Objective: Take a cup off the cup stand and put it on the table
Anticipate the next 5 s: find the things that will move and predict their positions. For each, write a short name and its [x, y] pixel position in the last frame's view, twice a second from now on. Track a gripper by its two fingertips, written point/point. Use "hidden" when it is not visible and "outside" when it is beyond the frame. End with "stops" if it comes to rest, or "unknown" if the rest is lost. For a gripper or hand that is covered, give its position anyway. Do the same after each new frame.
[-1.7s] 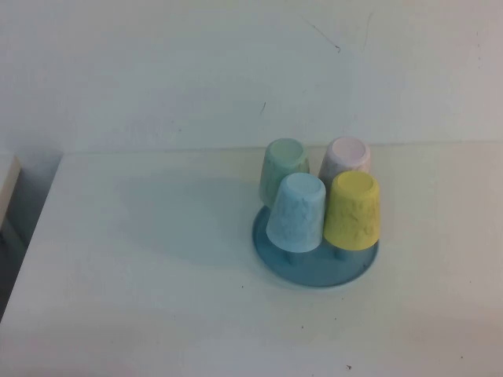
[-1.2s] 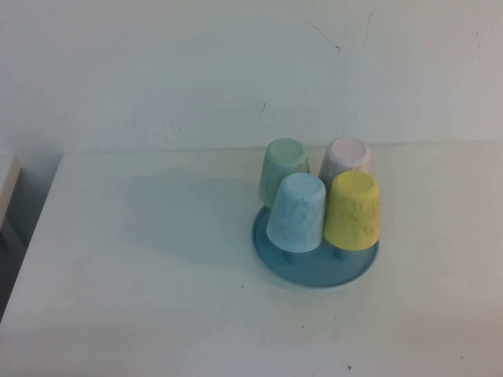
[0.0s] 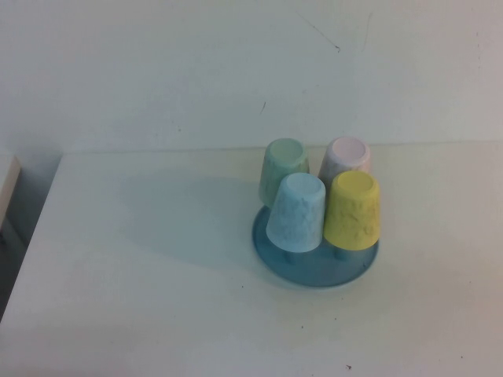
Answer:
yellow cup: [352, 211] [352, 211] [352, 211] [352, 211] [349, 212] [347, 213] [353, 211] [355, 200] [375, 148] [410, 258] [416, 250]
robot's right gripper: outside outside outside [477, 207]/[479, 204] [386, 203]/[403, 175] [343, 209]/[362, 177] [343, 207]/[364, 176] [339, 215]/[358, 188] [360, 148]/[389, 117] [425, 232]/[456, 233] [413, 219]/[416, 264]

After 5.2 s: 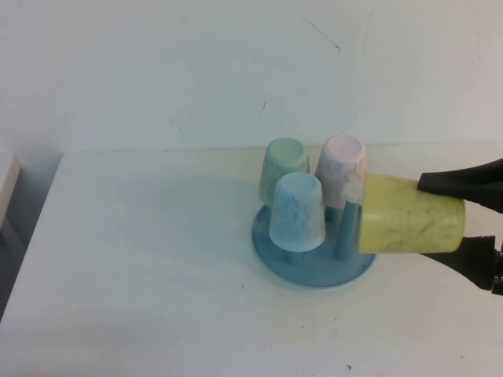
yellow cup: [410, 214] [409, 216] [409, 222] [406, 223] [402, 224] [399, 224] [401, 222] [404, 211] [407, 202] [391, 206] [304, 227]
robot's left gripper: outside outside [13, 355]/[13, 355] outside [182, 263]/[183, 264] [263, 231]/[275, 232] [369, 230]/[385, 239] [412, 216]/[421, 222] [423, 217]/[425, 219] [423, 221]/[424, 223] [394, 215]/[394, 216]
robot's right gripper: [420, 184]/[414, 235] [420, 184]/[415, 235] [418, 192]/[415, 237] [414, 199]/[413, 243] [408, 196]/[406, 241] [408, 196]/[406, 241] [408, 196]/[406, 240] [411, 187]/[407, 228] [414, 179]/[411, 213] [414, 180]/[412, 208] [425, 187]/[426, 215]

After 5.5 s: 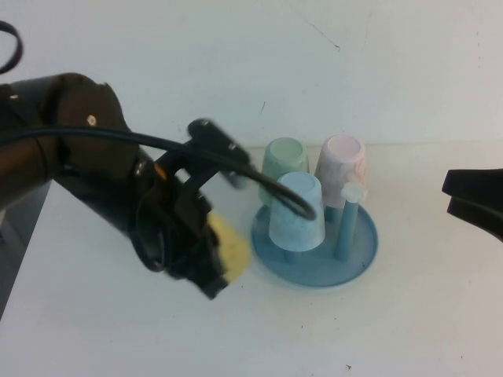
yellow cup: [217, 247] [206, 255] [195, 263] [184, 270] stops
robot's left gripper: [225, 269]/[226, 270] [175, 305]/[176, 306] [189, 281]/[194, 286] [200, 238]/[214, 251] [224, 203]/[224, 203] [191, 346]/[192, 347] outside outside outside outside outside
robot's right gripper: [447, 180]/[451, 201] [447, 181]/[452, 200] [447, 182]/[452, 200] [445, 188]/[450, 206] [445, 202]/[447, 208] [443, 200]/[443, 200] [441, 184]/[441, 184] [458, 177]/[458, 177] [482, 294]/[482, 294] outside outside

